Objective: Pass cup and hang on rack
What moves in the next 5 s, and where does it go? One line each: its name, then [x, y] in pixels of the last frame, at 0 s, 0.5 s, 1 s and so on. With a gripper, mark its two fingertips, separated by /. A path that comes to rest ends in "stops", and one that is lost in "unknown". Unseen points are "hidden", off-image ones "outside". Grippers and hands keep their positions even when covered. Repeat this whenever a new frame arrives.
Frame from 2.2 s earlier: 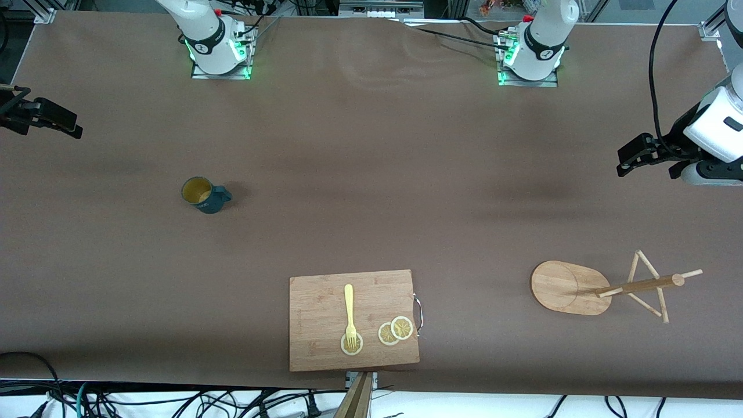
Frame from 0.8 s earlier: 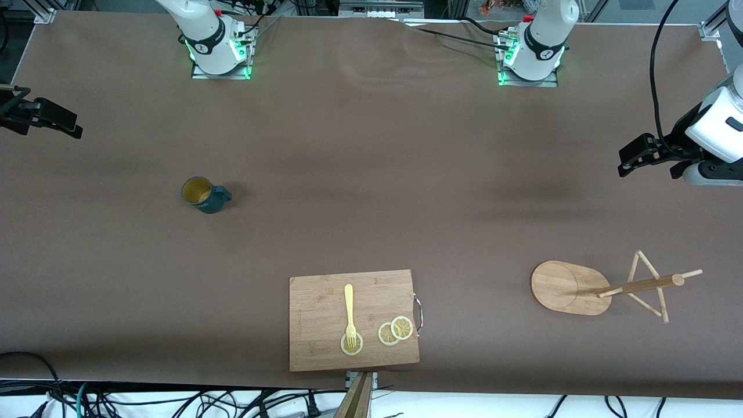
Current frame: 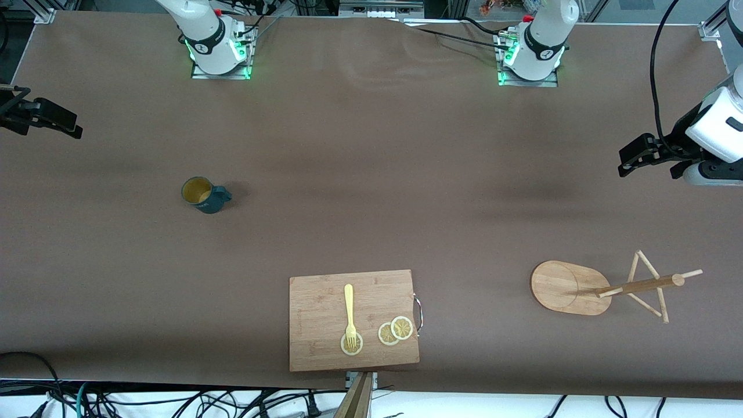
teal mug with yellow interior: [206, 195] [206, 195] [206, 195] [206, 195] [206, 195] [206, 195] [206, 195] [205, 196] [204, 198] [205, 200] [247, 211]
robot's right gripper: [29, 130]/[78, 134] [25, 134]/[75, 138] [48, 154]/[94, 158] [83, 179]/[124, 182] [122, 194]/[157, 196] [152, 192]/[183, 193] [159, 193]/[190, 194] [163, 196]/[193, 195] [176, 197]/[185, 196] [180, 198]/[181, 198] [195, 211]/[196, 210]

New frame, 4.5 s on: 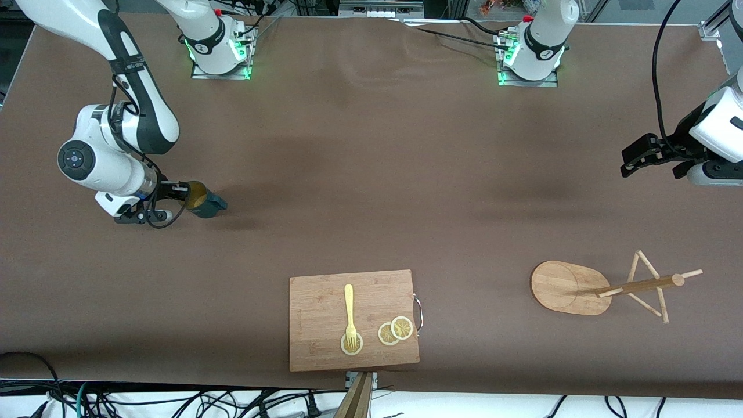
teal mug with yellow interior: [203, 200] [245, 210] [299, 219] [377, 218] [411, 205] [436, 193] [432, 184] [426, 177] stops
robot's left gripper: [625, 172]/[672, 173] [625, 172]/[673, 173] [624, 171]/[672, 173] [626, 172]/[674, 173] [632, 175]/[682, 175] [641, 177]/[694, 176] [644, 178]/[697, 176] [644, 178]/[697, 176] [632, 165]/[684, 164] [608, 165]/[656, 167] [560, 158]/[601, 165]
robot's right gripper: [180, 198]/[181, 198] [193, 210]/[194, 210] [277, 218]/[278, 217] [353, 214]/[354, 215] [397, 205]/[398, 205] [418, 186]/[419, 186] [414, 179]/[415, 179] [409, 172]/[410, 172] [407, 169]/[410, 169] [388, 165]/[416, 166] [335, 174]/[372, 171]

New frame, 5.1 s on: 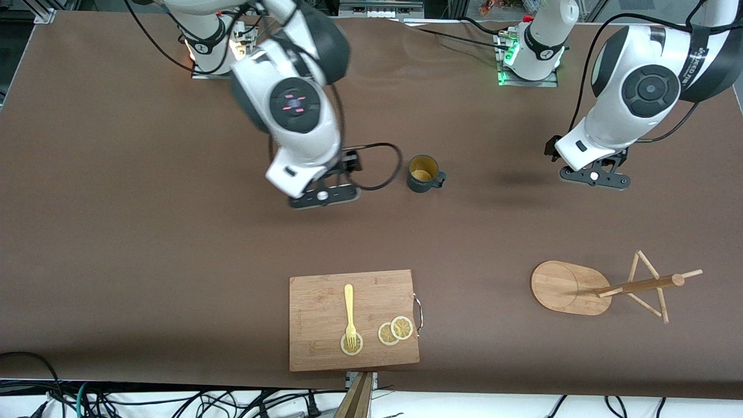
teal mug with yellow interior: [425, 174] [425, 174] [425, 174] [425, 174] [425, 174] [423, 175] [421, 177] [418, 179] [435, 190] [459, 203] [501, 214]
robot's left gripper: [555, 157]/[594, 164] [547, 162]/[577, 178] [508, 154]/[531, 177] [504, 157]/[516, 185] [487, 160]/[494, 190] [457, 159]/[463, 188] [433, 161]/[439, 190] [428, 173]/[431, 187] [432, 180]/[433, 187] [471, 198]/[475, 204] [509, 204]/[511, 209]
robot's right gripper: [307, 179]/[346, 174] [200, 208]/[242, 200] [87, 212]/[135, 208] [29, 168]/[81, 168] [13, 142]/[66, 144] [11, 137]/[58, 140] [10, 136]/[58, 139] [10, 136]/[58, 140] [18, 143]/[68, 146] stops

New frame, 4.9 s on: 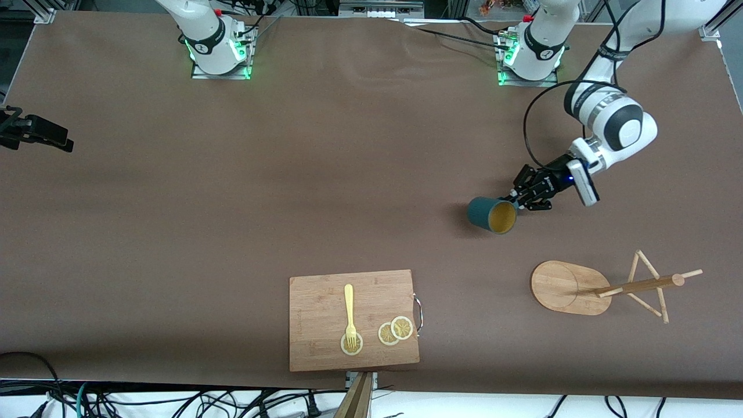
teal mug with yellow interior: [492, 214] [544, 216] [595, 218] [614, 229] [631, 240] [637, 250] [638, 258] stops
robot's left gripper: [503, 204]/[507, 209] [556, 203]/[556, 207] [609, 205]/[605, 208] [623, 215]/[617, 216] [645, 226]/[639, 226] [651, 233]/[644, 233] [649, 244]/[642, 243] [651, 247]/[643, 245] [693, 253]/[663, 243] [710, 239]/[694, 229] [716, 211]/[737, 206]

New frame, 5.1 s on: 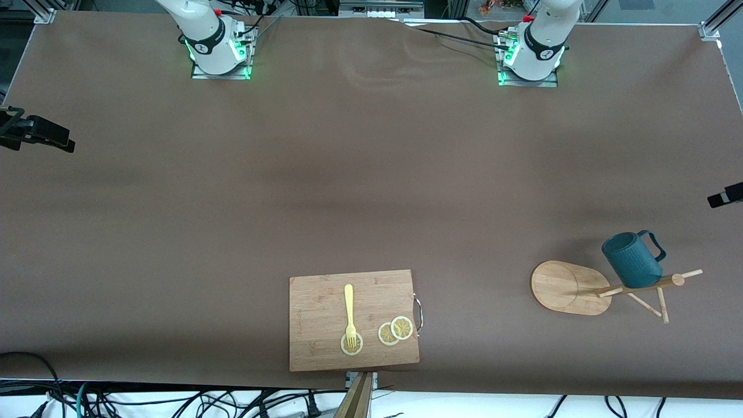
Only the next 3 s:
robot's left gripper: [711, 204]/outside [662, 183]/[707, 173] [631, 180]/[676, 170] [634, 164]/[679, 155] [642, 152]/[689, 143] [629, 148]/[677, 142] [636, 139]/[688, 143]

